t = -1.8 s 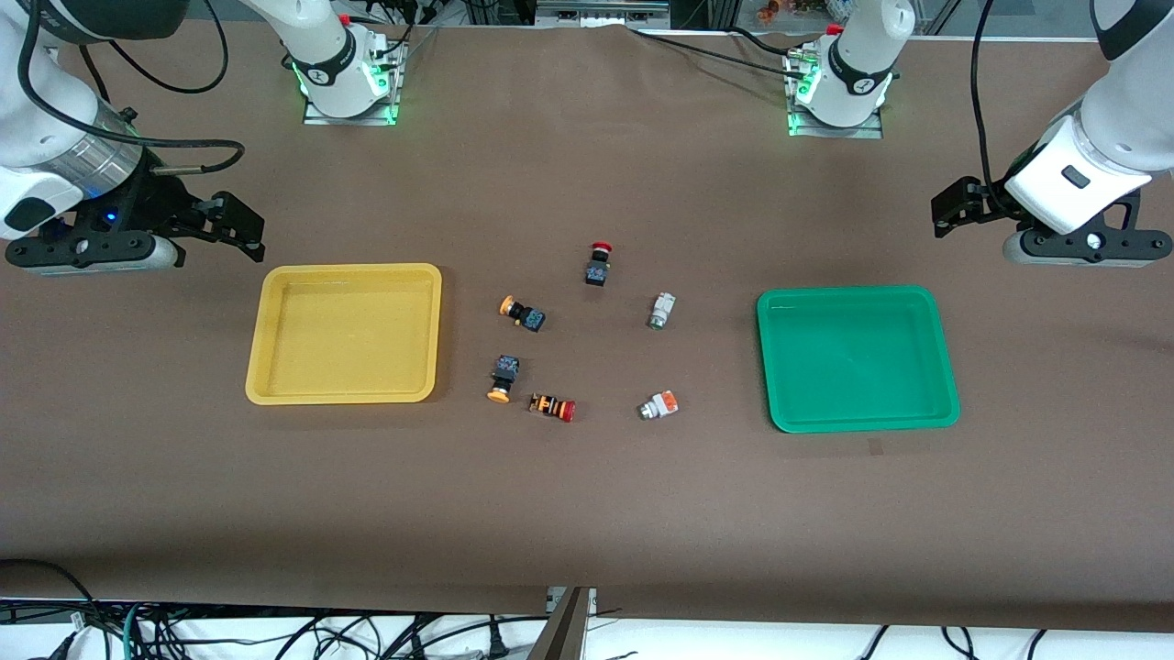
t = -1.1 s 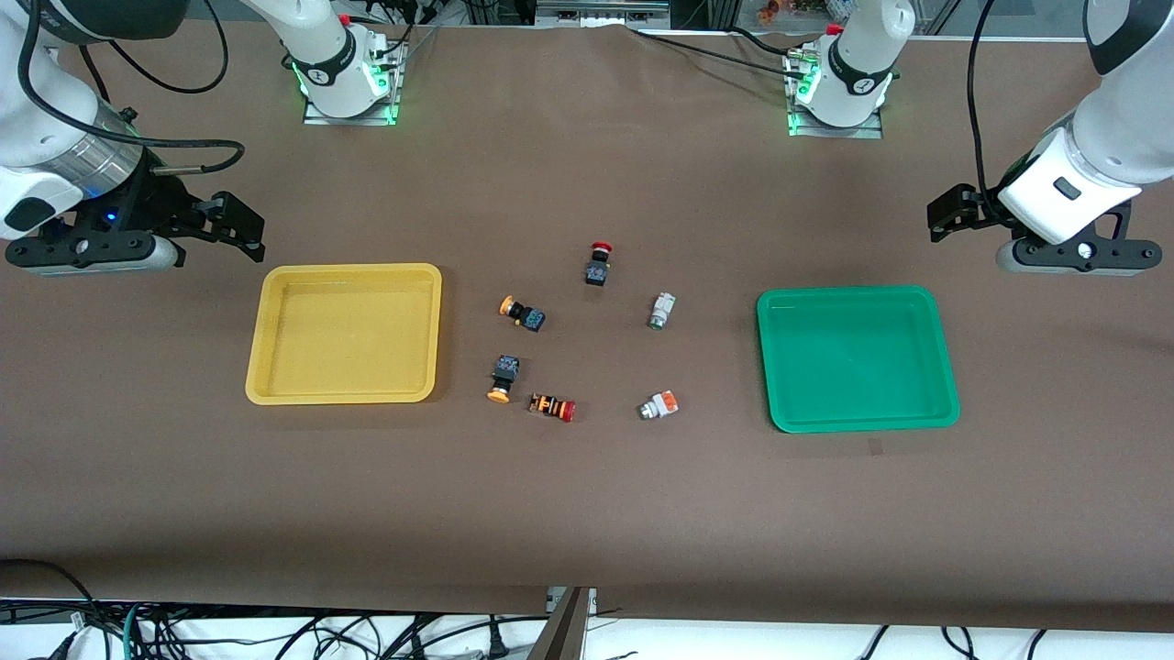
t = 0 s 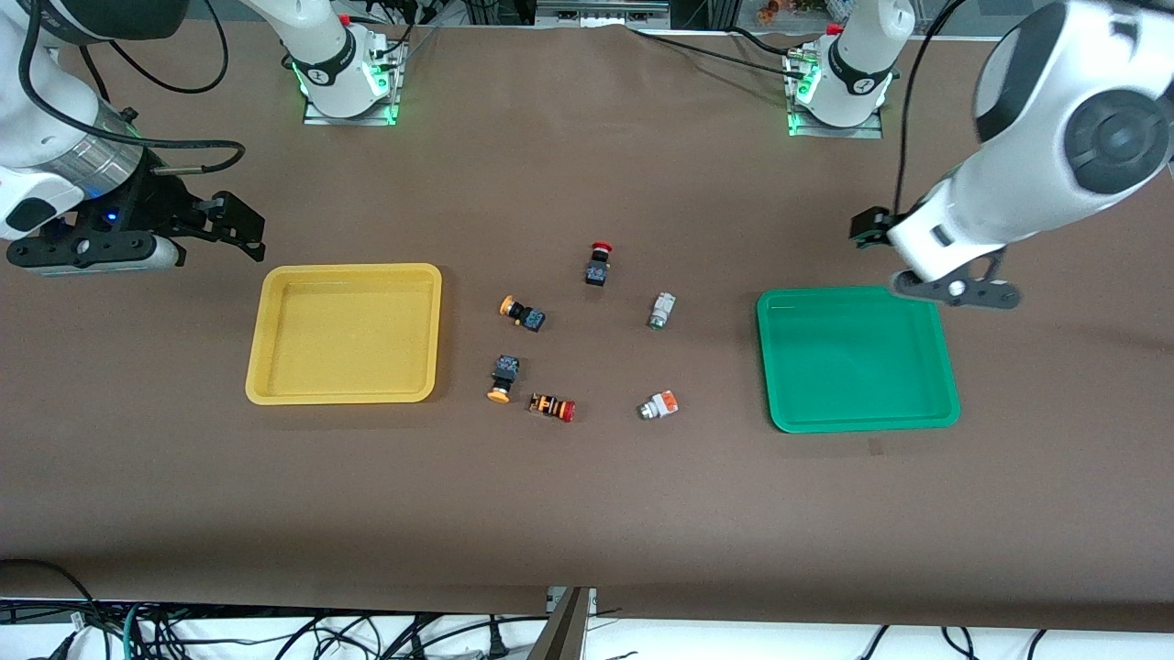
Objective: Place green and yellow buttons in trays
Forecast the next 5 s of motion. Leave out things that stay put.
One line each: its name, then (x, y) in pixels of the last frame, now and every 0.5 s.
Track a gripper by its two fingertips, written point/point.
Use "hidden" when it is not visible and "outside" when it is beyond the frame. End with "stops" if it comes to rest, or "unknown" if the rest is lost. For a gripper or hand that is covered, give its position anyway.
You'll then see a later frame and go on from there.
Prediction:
robot's left gripper: (863, 241)/(930, 251) (772, 290)/(830, 306) (712, 299)/(764, 319) (691, 303)/(741, 323) (657, 298)/(702, 316) (641, 290)/(678, 307) (657, 298)/(672, 306) (735, 309)/(750, 320) (830, 348)/(841, 363) (816, 350)/(830, 373) (758, 342)/(780, 391)
robot's right gripper: (186, 261)/(259, 257) (187, 261)/(259, 257) (187, 261)/(259, 257) (187, 261)/(260, 257) (189, 263)/(262, 259) (287, 300)/(353, 290) (317, 321)/(379, 310) (368, 321)/(427, 317) (485, 349)/(534, 356) (487, 363)/(533, 371) (497, 373)/(520, 377)

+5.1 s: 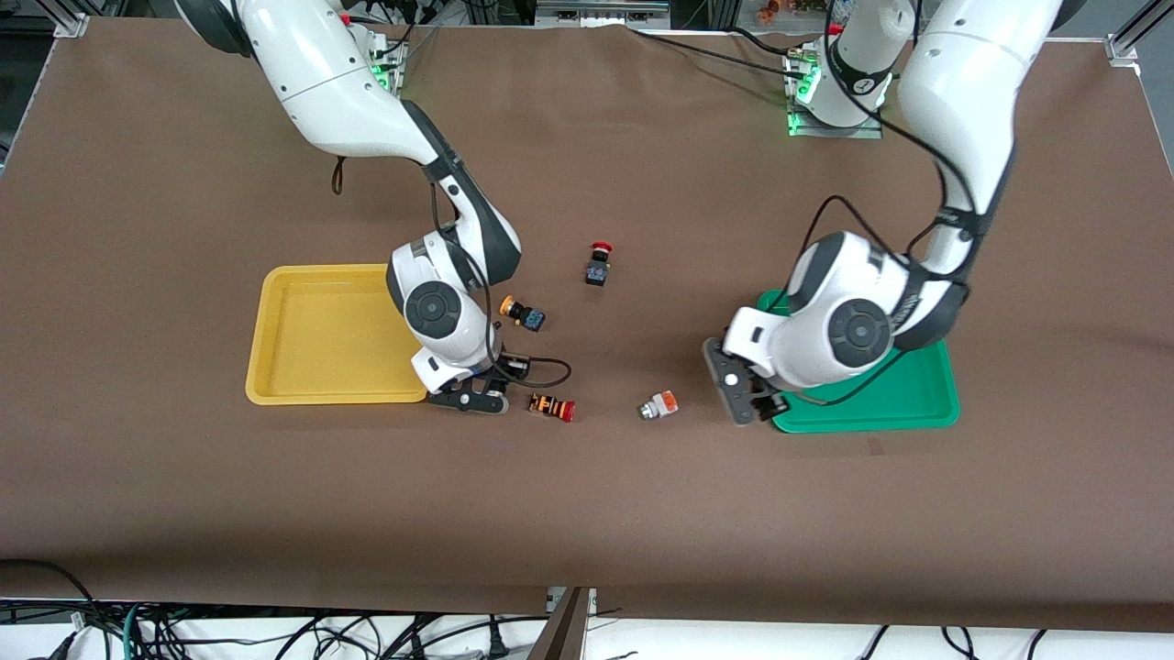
white and orange button with green cap: (658, 405) (658, 405) hidden hidden hidden hidden hidden (877, 378) stops
black button with yellow cap: (503, 379) hidden hidden hidden hidden (350, 339) stops
black button with yellow cap: (523, 313) (523, 313) (523, 313) (523, 313) (523, 313) (523, 313) (523, 313) (523, 313) (523, 313) (506, 317) (470, 323)
robot's left gripper: (731, 350)/(752, 400) (658, 374)/(675, 422) (649, 380)/(663, 422) (656, 391)/(662, 412) (761, 368)/(770, 390) (902, 369)/(914, 389) (875, 366)/(886, 384) (894, 336)/(922, 383) (918, 276)/(965, 321) (928, 264)/(999, 284) (962, 248)/(1033, 247)
robot's right gripper: (493, 373)/(513, 376) (407, 364)/(429, 364) (342, 336)/(363, 334) (356, 326)/(396, 330) (480, 292)/(511, 314) (519, 293)/(544, 329) (525, 292)/(549, 328) (521, 295)/(545, 332) (513, 301)/(538, 334) (521, 310)/(536, 326) (451, 311)/(473, 322)

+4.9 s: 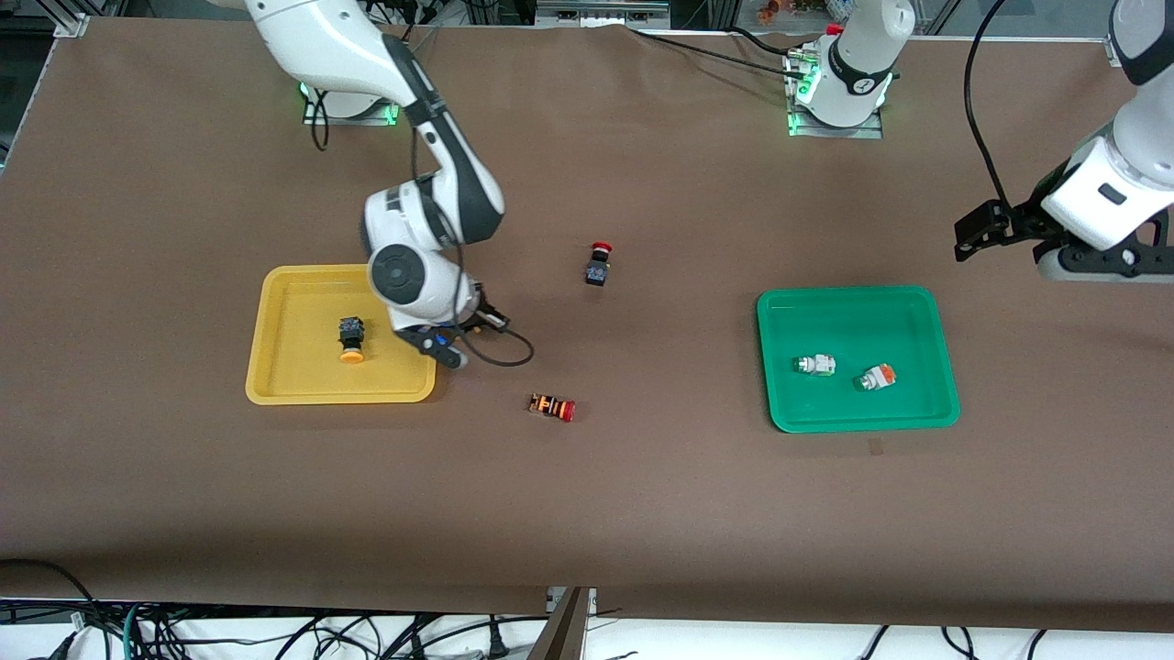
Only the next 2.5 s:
black button with yellow cap: (470, 323) hidden hidden (409, 326) stops
robot's right gripper: (474, 308)/(495, 320) (401, 315)/(425, 321) (391, 316)/(435, 327) (359, 309)/(415, 315) (289, 255)/(354, 255) (219, 232)/(288, 228)

